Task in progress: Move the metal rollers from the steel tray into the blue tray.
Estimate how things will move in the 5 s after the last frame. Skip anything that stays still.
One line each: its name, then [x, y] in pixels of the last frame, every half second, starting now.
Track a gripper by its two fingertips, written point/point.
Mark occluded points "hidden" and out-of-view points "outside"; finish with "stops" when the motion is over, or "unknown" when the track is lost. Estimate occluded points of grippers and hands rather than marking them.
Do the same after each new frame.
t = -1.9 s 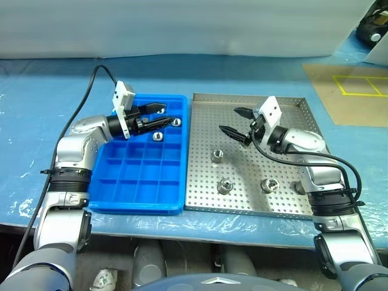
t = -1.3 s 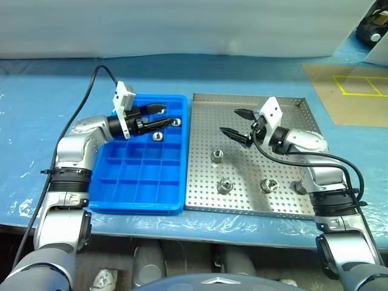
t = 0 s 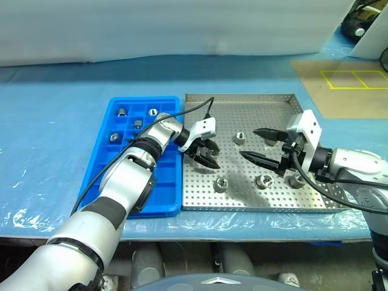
metal roller: [213, 153] [211, 151] [210, 153] [204, 110] [132, 109] [109, 158] [116, 161] [121, 162] hidden hidden [101, 176]
metal roller: [221, 184] [219, 184] [218, 184] [218, 184] [225, 187] [236, 189] [232, 187] [228, 185] [224, 184] [220, 182] [216, 183]
metal roller: [240, 138] [238, 137] [237, 137] [236, 137] hidden [263, 143] hidden hidden hidden [239, 137] [234, 136]
metal roller: [264, 181] [262, 180] [261, 179] [261, 179] [270, 186] [282, 192] [277, 189] [273, 187] [268, 183] [262, 180] [259, 178]
metal roller: [297, 180] [295, 178] [294, 177] [294, 177] [304, 186] hidden hidden hidden hidden [295, 178] [291, 175]
left gripper: [220, 168]/[219, 151] [218, 167]/[216, 150] [216, 162]/[215, 151] [213, 119]/[211, 109] [141, 116]/[140, 108] [121, 162]/[117, 156] [127, 164]/[123, 156] [136, 159]/[130, 146] [176, 163]/[176, 149] [216, 168]/[221, 152] [216, 187]/[223, 171]
right gripper: [239, 152]/[252, 131] [244, 151]/[258, 130] [243, 150]/[258, 129] [234, 145]/[247, 124] [204, 138]/[211, 115] [192, 140]/[191, 117] [193, 142]/[194, 119] [200, 146]/[203, 122] [228, 158]/[236, 135] [256, 170]/[269, 147] [254, 178]/[267, 154]

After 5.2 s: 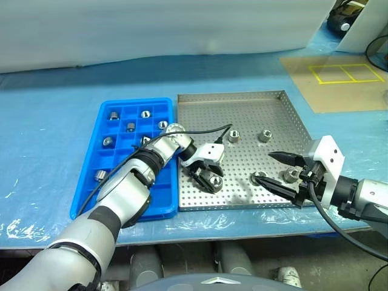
metal roller: [101, 176] [101, 176] [100, 176] [103, 175] [122, 162] [121, 162] [119, 163] [118, 164] hidden [95, 179] [89, 185]
metal roller: [215, 183] [215, 182] [221, 158] [158, 102] [128, 137] [139, 141] [139, 150] [141, 151] hidden [118, 162] [112, 166]
metal roller: [233, 136] [233, 136] [232, 136] [235, 138] hidden hidden hidden hidden [241, 137] [227, 134] [222, 134]
metal roller: [258, 178] [257, 178] [256, 178] [261, 179] [279, 190] [277, 188] [274, 185] [273, 185] [265, 180] [254, 174] [249, 172]
metal roller: [291, 175] [290, 174] [290, 173] [295, 177] [313, 193] [311, 191] [308, 187] [307, 187] [298, 179] [286, 171] [280, 167]
metal roller: [265, 136] [264, 135] [264, 135] hidden hidden hidden hidden hidden [273, 139] [259, 132] [252, 130]
left gripper: [215, 192]/[223, 176] [218, 193]/[222, 179] [226, 167]/[227, 155] [167, 108]/[164, 96] [137, 143]/[132, 132] [148, 146]/[144, 137] [153, 153]/[147, 141] [175, 118]/[168, 103] [225, 133]/[219, 117] [231, 141]/[226, 126] [230, 142]/[224, 127]
right gripper: [253, 177]/[267, 154] [254, 175]/[269, 152] [246, 167]/[260, 144] [215, 156]/[221, 132] [201, 153]/[204, 130] [204, 156]/[206, 132] [206, 156]/[209, 132] [217, 151]/[223, 128] [245, 153]/[258, 131] [254, 156]/[272, 135] [256, 162]/[276, 142]

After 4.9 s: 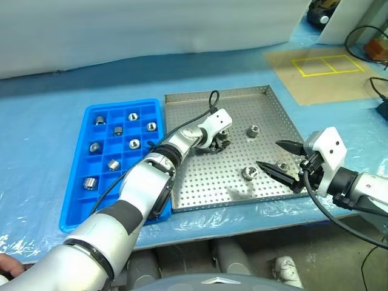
metal roller: [90, 183] [85, 191] [87, 190] [95, 184] [102, 178] [125, 162] [124, 159] [123, 160] [127, 158] [120, 162] hidden
metal roller: [113, 165] [108, 170] [110, 170] [118, 165] [125, 161] [148, 150] [147, 147] [146, 148] [149, 145] [143, 149] [135, 153]
metal roller: [222, 134] [219, 133] [205, 124] [181, 108] [156, 92] [119, 135] [129, 169] [127, 184] [139, 182] [131, 189] [124, 193]
metal roller: [250, 173] [245, 170] [248, 172] [255, 175] [262, 178] [282, 192] [279, 189] [279, 189] [278, 186] [276, 187] [268, 181]
metal roller: [281, 168] [275, 164] [278, 166] [286, 171] [295, 175] hidden hidden hidden hidden [312, 189] hidden
metal roller: [253, 131] [246, 128] hidden hidden hidden hidden hidden hidden hidden hidden [275, 139]
left gripper: [230, 142]/[224, 127] [228, 139]/[221, 127] [215, 129]/[207, 120] [192, 113]/[187, 104] [170, 97]/[166, 88] [136, 141]/[130, 130] [146, 175]/[141, 164] [140, 190]/[136, 176] [136, 153]/[125, 133] [186, 129]/[183, 107] [223, 140]/[223, 116]
right gripper: [256, 162]/[275, 142] [259, 164]/[279, 144] [250, 157]/[267, 137] [233, 147]/[247, 125] [216, 137]/[226, 114] [189, 146]/[192, 121] [190, 148]/[191, 124] [192, 147]/[195, 123] [196, 144]/[199, 121] [227, 147]/[234, 125] [252, 178]/[262, 157]

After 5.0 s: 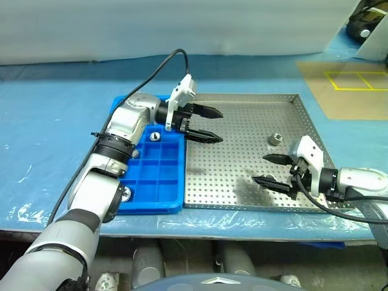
metal roller: hidden hidden hidden hidden hidden [113, 168] [123, 160] [125, 159] [124, 160] hidden hidden
metal roller: [135, 153] [133, 156] [133, 156] [133, 156] [134, 156] [136, 154] [146, 148] [148, 147] [147, 148] hidden hidden
metal roller: [124, 193] [122, 196] [122, 197] [122, 197] [123, 197] [126, 195] [134, 188] [137, 184] [138, 184] hidden hidden
metal roller: [268, 181] [266, 180] [267, 180] [266, 177] [255, 163] [213, 144] [182, 146] [181, 151] [183, 151] [170, 153] [163, 155]
metal roller: hidden hidden hidden hidden hidden [305, 185] [319, 194] [319, 194] [315, 192] [299, 181] [292, 174]
metal roller: [275, 139] [273, 138] [273, 139] [273, 139] [274, 139] [280, 141] [293, 147] [294, 147] hidden [270, 136] [266, 135]
left gripper: [223, 140]/[223, 116] [223, 156]/[227, 129] [218, 159]/[221, 133] [217, 161]/[220, 134] [209, 146]/[210, 120] [174, 107]/[166, 83] [155, 130]/[146, 106] [155, 128]/[147, 104] [188, 118]/[182, 93] [230, 137]/[232, 110] [236, 145]/[240, 117]
right gripper: [252, 178]/[262, 157] [259, 184]/[273, 169] [255, 186]/[266, 172] [256, 180]/[264, 172] [246, 168]/[253, 158] [205, 152]/[208, 140] [176, 153]/[178, 139] [178, 154]/[181, 134] [220, 143]/[228, 124] [281, 164]/[300, 151] [292, 171]/[315, 162]

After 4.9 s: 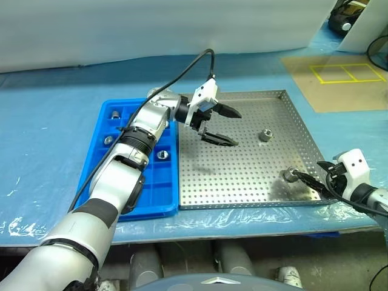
metal roller: hidden hidden hidden hidden hidden [111, 169] [118, 164] [122, 162] [124, 161] [122, 162] hidden
metal roller: hidden hidden hidden hidden hidden [135, 155] [142, 151] [145, 150] [146, 149] [145, 149] [136, 152]
metal roller: hidden hidden hidden hidden hidden [128, 193] [134, 188] [136, 186] [137, 184] [136, 185] [129, 189]
metal roller: [162, 155] [164, 156] [163, 156] [165, 156] [166, 155] [172, 154] [178, 152] [180, 152] [181, 151] [180, 151] [173, 152]
metal roller: [291, 175] [295, 171] [286, 169] [264, 159] [242, 149] [215, 147] [194, 164] [180, 177] [177, 186] [175, 192] [168, 194]
metal roller: [266, 135] [266, 136] [266, 136] hidden hidden hidden [290, 145] [290, 146] [291, 146] hidden [273, 138]
left gripper: [238, 144]/[242, 117] [229, 145]/[232, 119] [227, 144]/[230, 118] [201, 135]/[202, 110] [175, 125]/[175, 103] [157, 132]/[155, 110] [154, 163]/[152, 136] [155, 175]/[152, 146] [155, 160]/[151, 132] [174, 129]/[168, 105] [203, 119]/[200, 95]
right gripper: [292, 172]/[316, 162] [290, 170]/[310, 160] [283, 169]/[294, 161] [261, 159]/[269, 151] [239, 150]/[244, 141] [212, 149]/[214, 138] [192, 168]/[191, 156] [178, 180]/[175, 168] [177, 182]/[174, 166] [209, 156]/[212, 141] [246, 139]/[255, 128]

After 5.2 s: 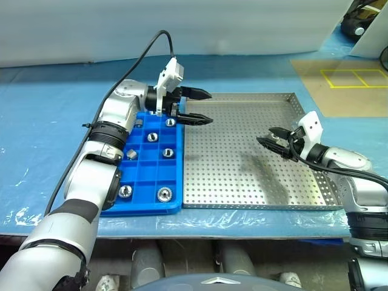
metal roller: hidden hidden hidden hidden hidden [109, 171] [121, 163] [133, 156] [135, 155] [133, 155] [123, 159]
metal roller: [132, 154] hidden hidden hidden hidden [132, 156] [144, 150] [156, 145] [158, 144] [156, 145] [146, 148]
metal roller: [125, 192] hidden hidden hidden hidden [125, 195] [135, 187] [145, 180] [146, 179] [144, 180] [135, 184]
metal roller: [168, 153] [169, 153] [169, 153] [169, 153] [169, 154] [170, 155] [177, 153] hidden hidden hidden hidden
metal roller: [164, 195] [165, 195] [166, 195] [166, 195] [165, 196] [165, 199] [174, 195] [182, 191] [183, 190] [182, 186] [174, 187]
metal roller: [273, 138] [274, 137] [274, 137] [272, 139] [271, 138] [221, 124] [170, 148] [159, 155] [170, 155] [169, 163] [159, 165]
left gripper: [213, 121]/[212, 96] [220, 131]/[218, 108] [225, 141]/[222, 118] [221, 141]/[219, 119] [219, 136]/[216, 115] [169, 102]/[164, 81] [136, 143]/[130, 120] [132, 157]/[120, 134] [136, 151]/[124, 129] [145, 147]/[134, 125] [171, 132]/[163, 113]
right gripper: [256, 138]/[269, 129] [256, 132]/[269, 124] [256, 131]/[269, 124] [261, 139]/[273, 133] [261, 139]/[273, 133] [210, 130]/[218, 119] [162, 158]/[165, 142] [153, 165]/[155, 149] [162, 163]/[165, 148] [171, 163]/[171, 144] [213, 146]/[218, 128]

